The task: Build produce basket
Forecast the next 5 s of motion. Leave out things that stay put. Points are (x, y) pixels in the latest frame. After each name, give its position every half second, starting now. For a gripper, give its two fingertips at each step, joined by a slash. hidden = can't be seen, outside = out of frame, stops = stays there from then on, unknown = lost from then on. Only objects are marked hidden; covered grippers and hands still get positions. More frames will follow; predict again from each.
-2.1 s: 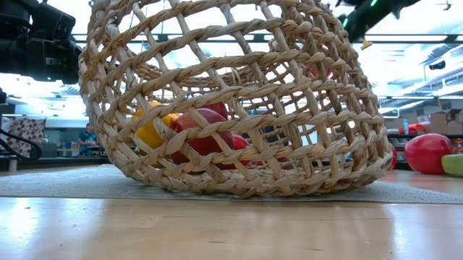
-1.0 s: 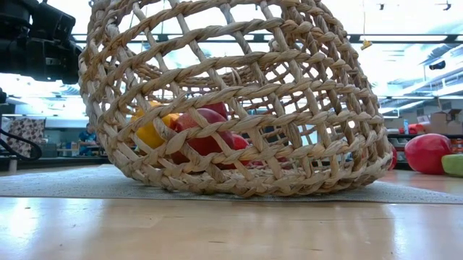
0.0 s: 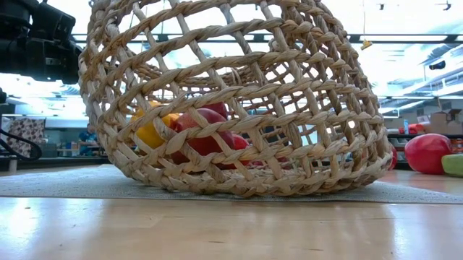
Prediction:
red tomato: hidden hidden hidden hidden hidden (196, 14) (182, 59) (211, 100) (225, 125) (227, 139) (225, 142)
yellow bell pepper: (156, 127) (156, 127) (156, 127) (156, 127) (156, 127) (156, 127) (156, 127) (162, 136) (167, 142) (169, 144) (169, 144)
large dark red apple: (202, 139) (202, 139) (202, 139) (202, 139) (202, 139) (202, 139) (202, 139) (208, 136) (241, 134) (293, 133) (307, 133)
robot's right gripper: outside outside outside outside outside (166, 4)/(171, 19) (156, 64)/(154, 57) (176, 87)/(166, 84) (174, 30)/(171, 28) outside (457, 70)/(411, 89)

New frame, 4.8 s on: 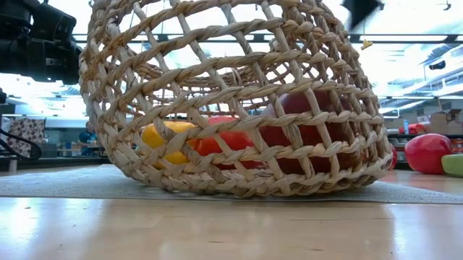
robot's right gripper: (379, 3)/(347, 37) outside outside outside outside outside outside outside outside outside outside

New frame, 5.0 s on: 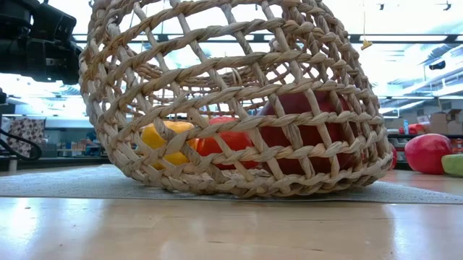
maroon fruit: hidden (452, 59) (403, 12) hidden hidden hidden hidden hidden hidden hidden hidden

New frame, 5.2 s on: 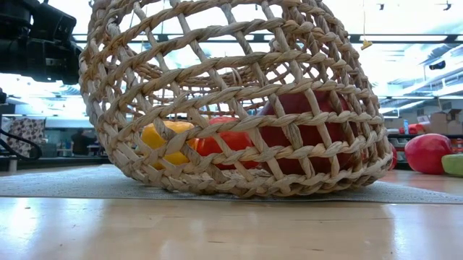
maroon fruit: hidden (212, 9) (169, 53) (174, 78) (184, 102) (190, 130) (192, 142) stops
robot's right gripper: outside outside/(201, 4) (157, 54)/(163, 60) (162, 64)/(169, 75) (169, 71)/(181, 85) (162, 45)/(178, 59) (183, 35)/(201, 39) (223, 38)/(237, 35) (245, 9)/(256, 5) (256, 13)/(265, 9) (276, 1)/(290, 3)

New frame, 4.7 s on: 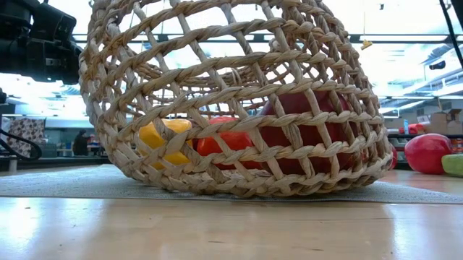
woven basket: (233, 97) (233, 97) (233, 97) (233, 97) (234, 97) (234, 97) (233, 97) (233, 97) (232, 97) (228, 97) (215, 98)
red tomato: (226, 142) (226, 142) (226, 142) (226, 142) (226, 142) (226, 142) (226, 142) (226, 142) (225, 142) (223, 144) (216, 144)
yellow bell pepper: (166, 143) (166, 143) (166, 143) (166, 143) (166, 143) (166, 143) (166, 143) (166, 143) (165, 143) (162, 144) (153, 145)
large dark red apple: (307, 133) (307, 133) (307, 133) (307, 133) (307, 133) (307, 133) (307, 133) (307, 133) (306, 133) (300, 132) (284, 131)
green cucumber: (455, 165) (455, 165) (455, 165) (455, 165) (455, 165) (455, 165) (455, 164) (456, 164) (455, 159) (446, 140) (419, 95)
robot's right gripper: (264, 10)/(274, 7) (274, 2)/(292, 5) (311, 25)/(331, 32) (398, 76)/(435, 72) (445, 127)/outside outside outside outside outside (460, 158)/outside (415, 106)/(444, 95)

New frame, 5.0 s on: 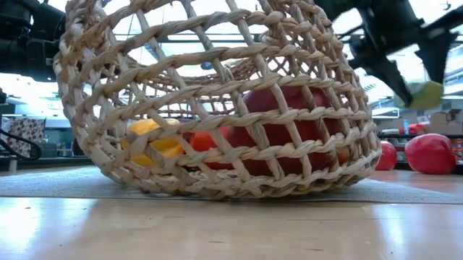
green cucumber: (419, 95) (369, 71) (323, 55) hidden hidden hidden hidden hidden hidden hidden (172, 4)
robot's right gripper: (415, 106)/(444, 95) (358, 78)/(385, 73) (320, 56)/(342, 58) (313, 54)/(335, 57) (269, 27)/(286, 34) outside outside outside outside outside (167, 10)/outside

